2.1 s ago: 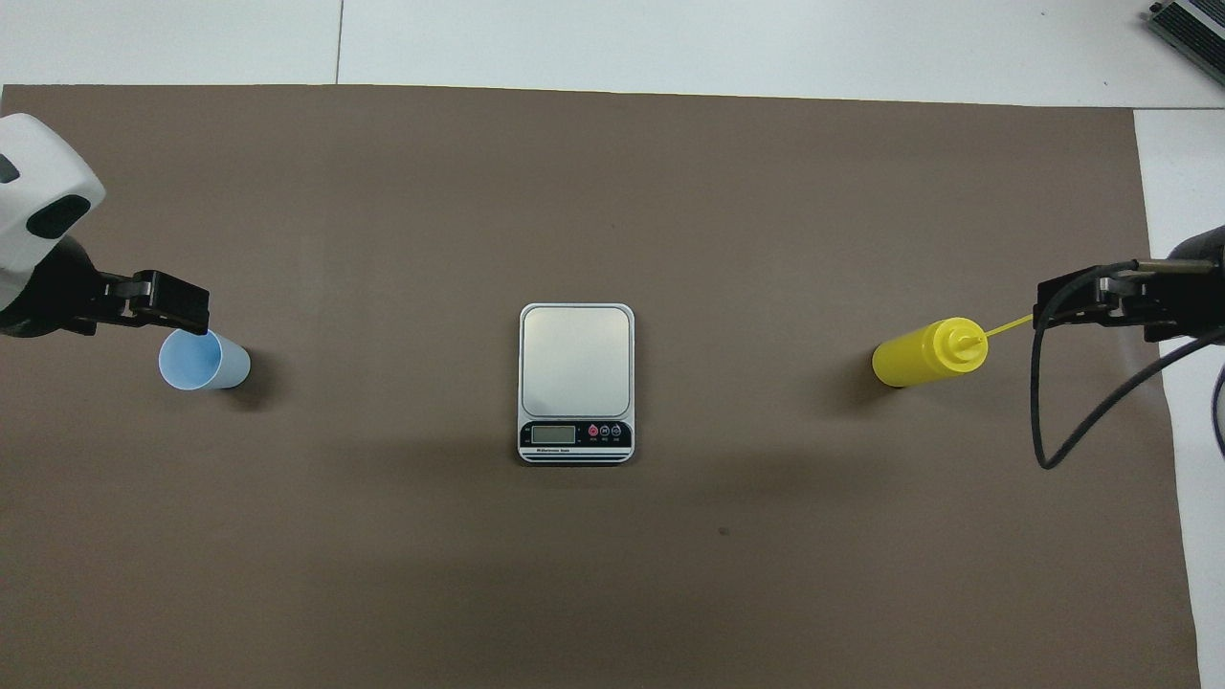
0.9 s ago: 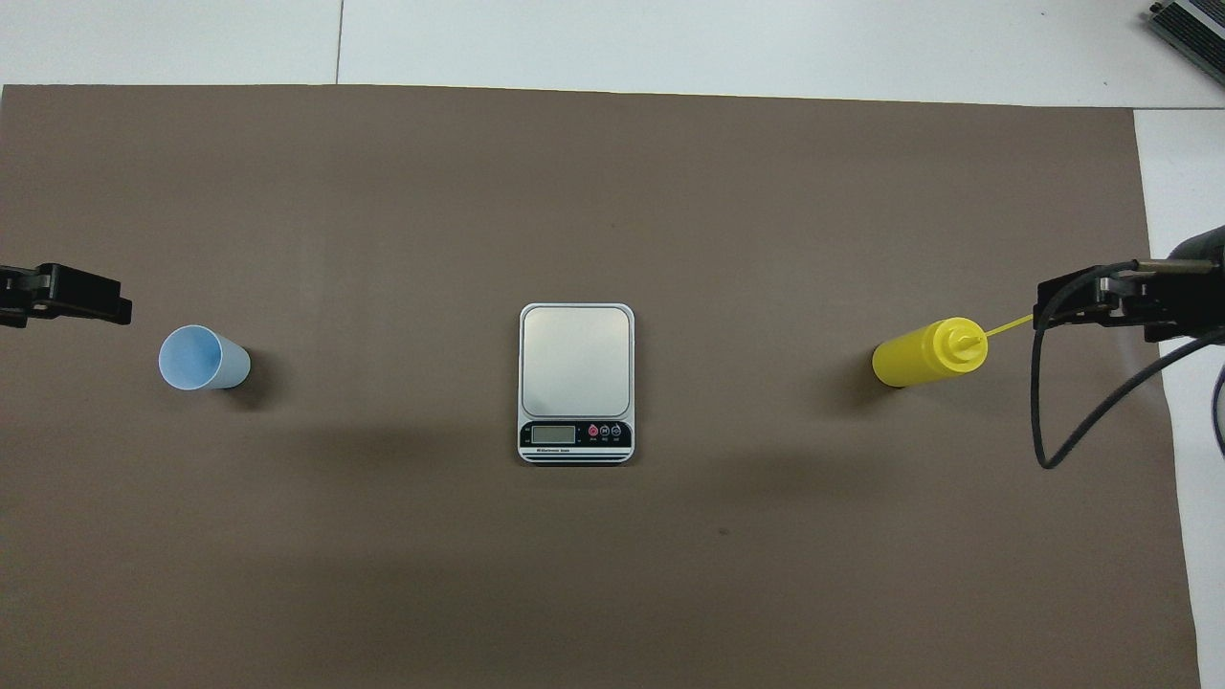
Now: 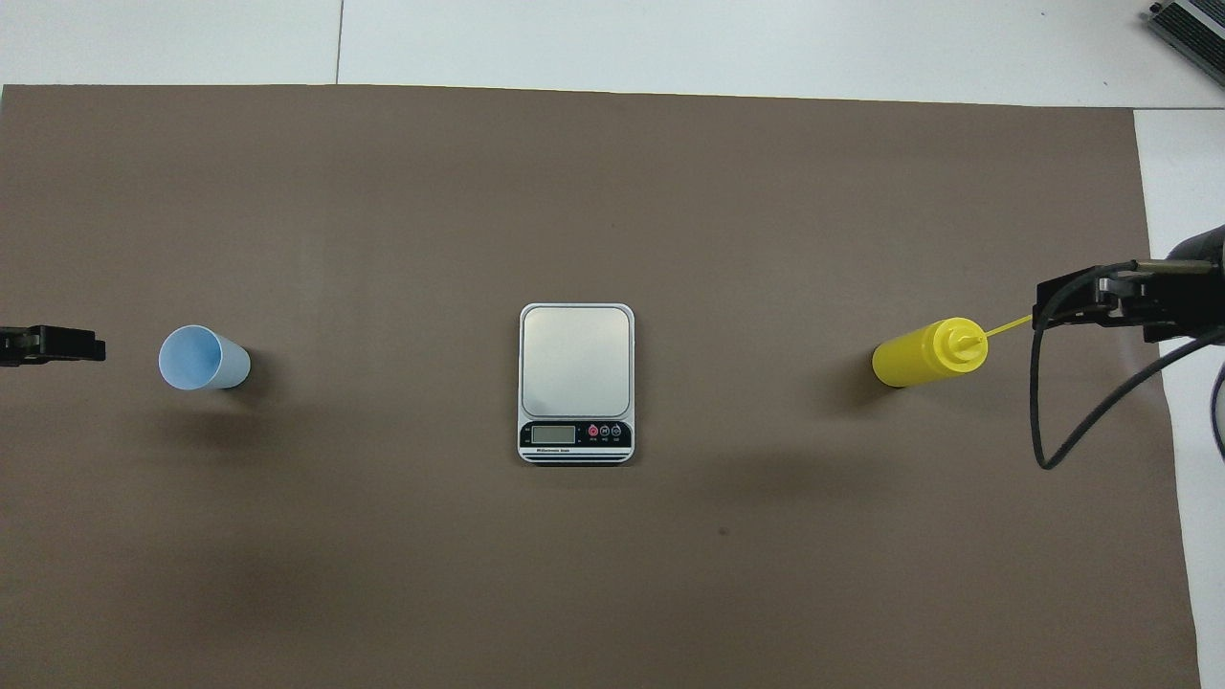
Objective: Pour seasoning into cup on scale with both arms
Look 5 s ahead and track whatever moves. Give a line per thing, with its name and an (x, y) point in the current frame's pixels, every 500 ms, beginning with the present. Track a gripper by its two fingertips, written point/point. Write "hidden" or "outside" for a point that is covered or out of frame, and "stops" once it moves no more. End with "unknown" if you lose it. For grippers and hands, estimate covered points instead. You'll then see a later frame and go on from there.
light blue cup: (203, 358) (203, 358) (203, 358) (203, 358) (203, 358) (204, 358) (223, 353) (273, 333) (349, 309) (428, 313) (499, 320)
robot's left gripper: (99, 353)/(19, 359) (129, 353)/(53, 368) (151, 345)/(80, 367) (173, 344)/(104, 367) (187, 356)/(120, 378) (183, 365)/(162, 371) (212, 361)/(210, 362) (244, 340)/(242, 341) (327, 323)/(325, 324) (404, 327)/(401, 328) (491, 338)/(489, 340)

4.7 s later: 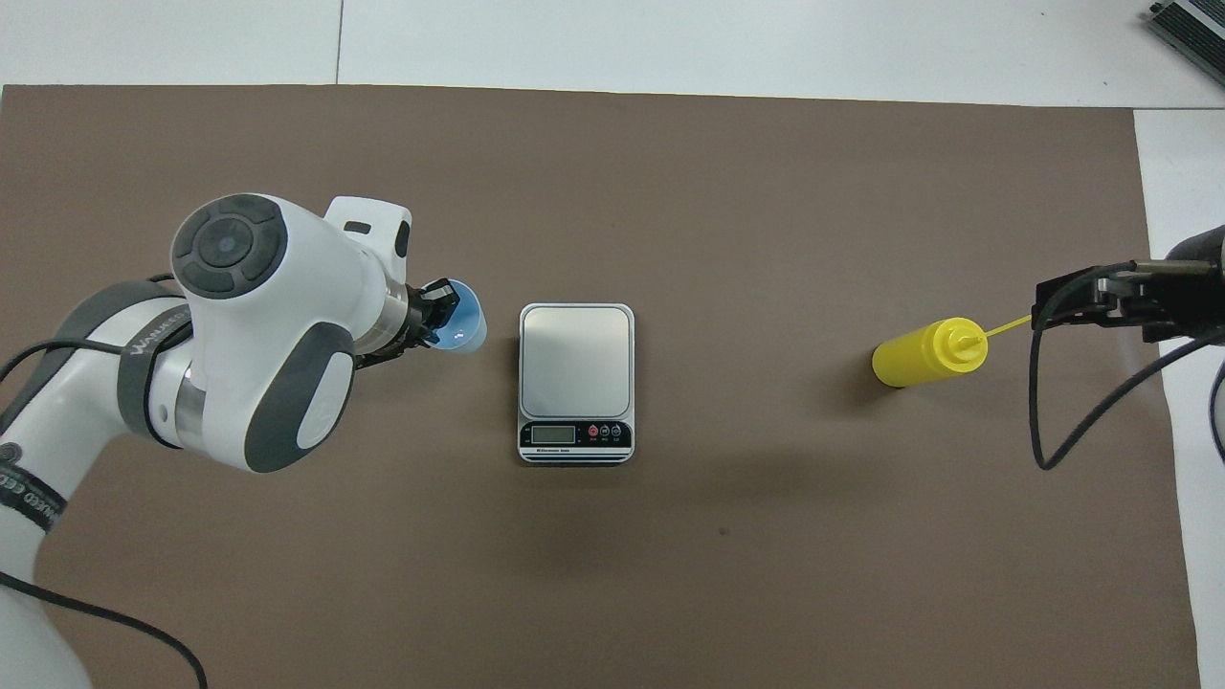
light blue cup: (454, 318) (519, 322) (552, 327) (570, 327) stops
robot's left gripper: (431, 333)/(429, 334) (517, 348)/(515, 350) (550, 354)/(548, 355) (542, 339)/(540, 341) (551, 340)/(546, 344) (557, 331)/(534, 350) (544, 314)/(520, 335) (507, 277)/(483, 300) (438, 288)/(412, 303) (350, 282)/(321, 294) (262, 272)/(231, 279)
robot's right gripper: (1146, 326)/(1041, 316) (1146, 326)/(1041, 316) (1146, 328)/(1041, 317) (1147, 330)/(1042, 319) (1145, 330)/(1041, 319) (1147, 330)/(1042, 319) (1147, 331)/(1042, 319) (1146, 330)/(1042, 319) (1144, 318)/(1058, 335) (1119, 333)/(1064, 376) (1047, 344)/(1017, 398)

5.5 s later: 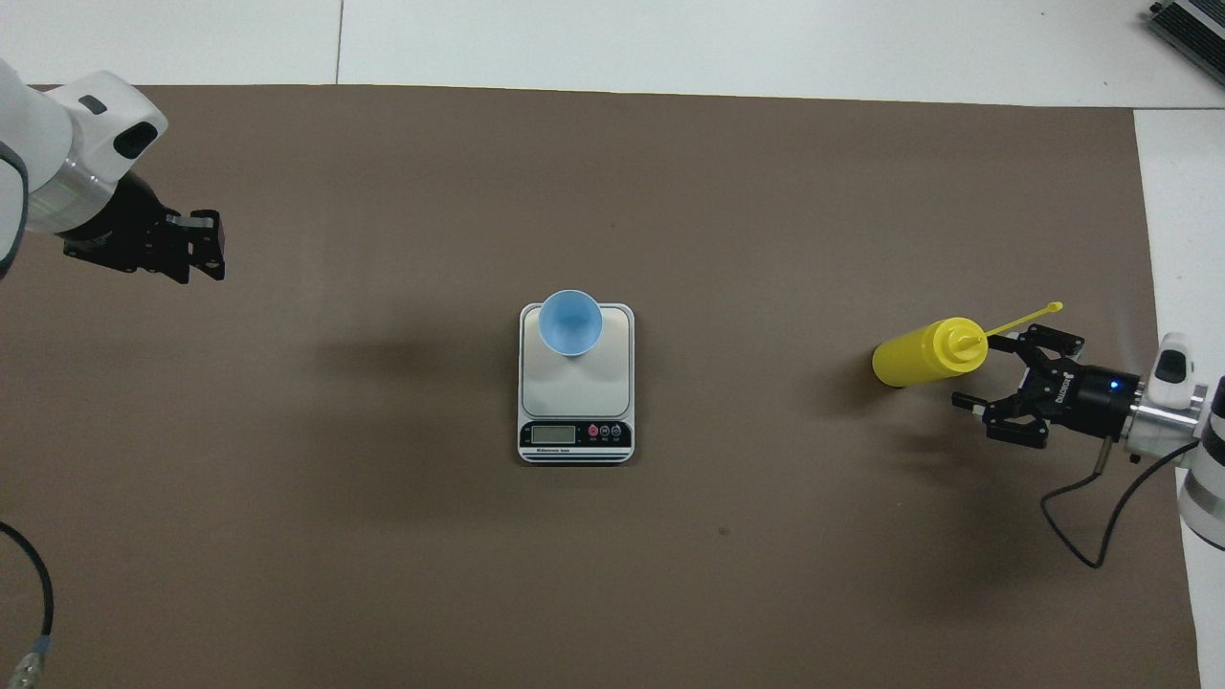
yellow squeeze bottle: (928, 352) (928, 350) (926, 344) (913, 319) (855, 272) (772, 257) (718, 283) (711, 291) (721, 289) (715, 272) (701, 263)
robot's left gripper: (216, 269)/(183, 272) (189, 282)/(151, 287) (194, 301)/(155, 305) (198, 306)/(154, 311) (163, 309)/(109, 314) (168, 311)/(98, 317) (162, 316)/(94, 323) (160, 316)/(92, 323) (169, 313)/(108, 319) (158, 285)/(69, 294) (147, 279)/(45, 290)
robot's right gripper: (981, 337)/(955, 392) (922, 325)/(898, 377) (913, 315)/(889, 366) (901, 302)/(884, 334) (839, 257)/(821, 285) (771, 252)/(753, 283) (724, 272)/(711, 307) (721, 280)/(716, 317) (731, 262)/(728, 299) (725, 239)/(722, 276) (708, 216)/(711, 254)

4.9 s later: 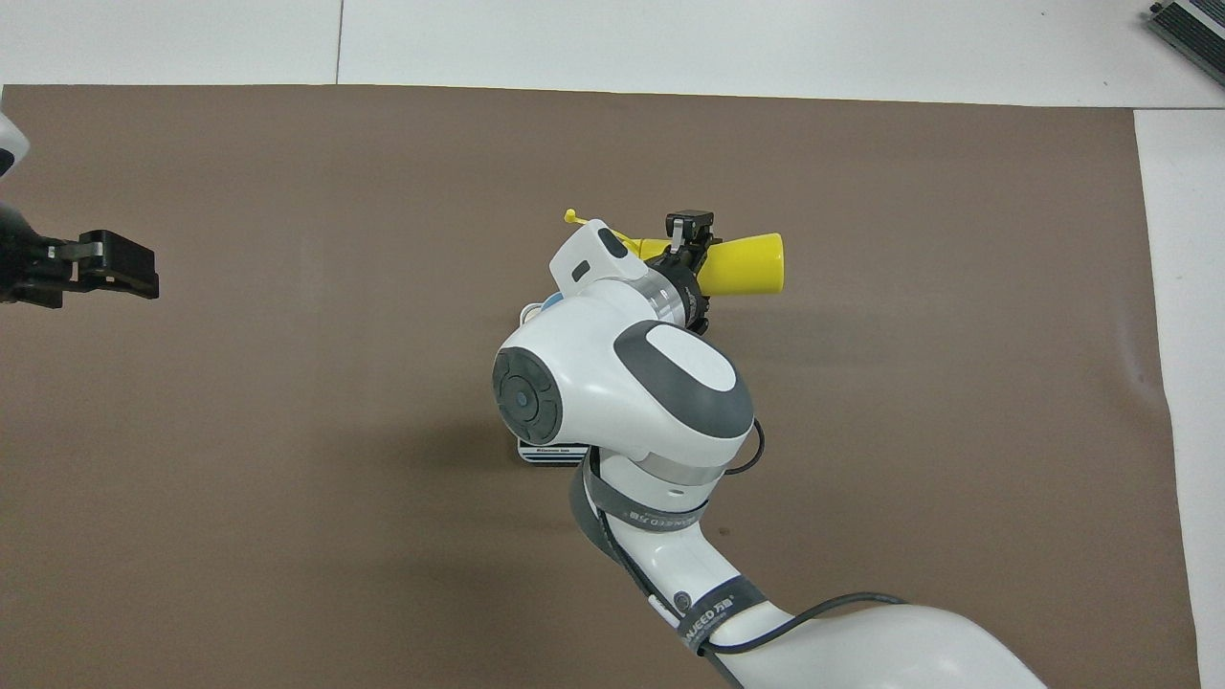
yellow squeeze bottle: (702, 266) (694, 255) (681, 283) (681, 283) (678, 281) (715, 286) (800, 293) (873, 296) (894, 306) (895, 322) (892, 334)
robot's left gripper: (143, 277)/(48, 287) (151, 280)/(39, 290) (167, 297)/(59, 305) (174, 304)/(68, 310) (165, 306)/(59, 313) stops
robot's right gripper: (709, 224)/(711, 261) (703, 230)/(712, 265) (686, 249)/(700, 281) (681, 249)/(695, 281) (694, 240)/(702, 276) (779, 253)/(771, 292) (826, 281)/(812, 320) (869, 285)/(855, 321) (876, 306)/(862, 338) (863, 314)/(849, 344) (878, 307)/(857, 349)

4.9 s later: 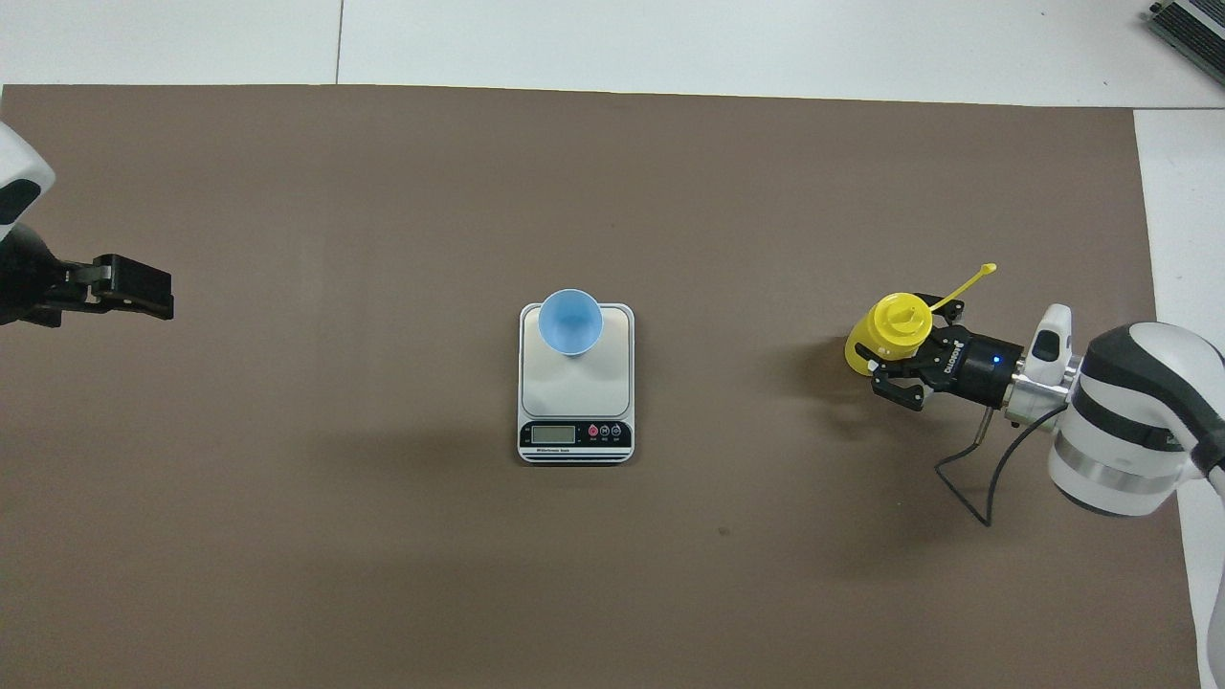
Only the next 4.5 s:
robot's right gripper: (870, 311)/(853, 345) (904, 304)/(874, 361) (953, 332)/(929, 395) (1022, 332)/(997, 401) (1080, 330)/(1036, 392) (1097, 285)/(1023, 326) (1083, 266)/(989, 286) (1111, 294)/(1005, 286) (1118, 302)/(1011, 292) (1108, 328)/(1006, 314)

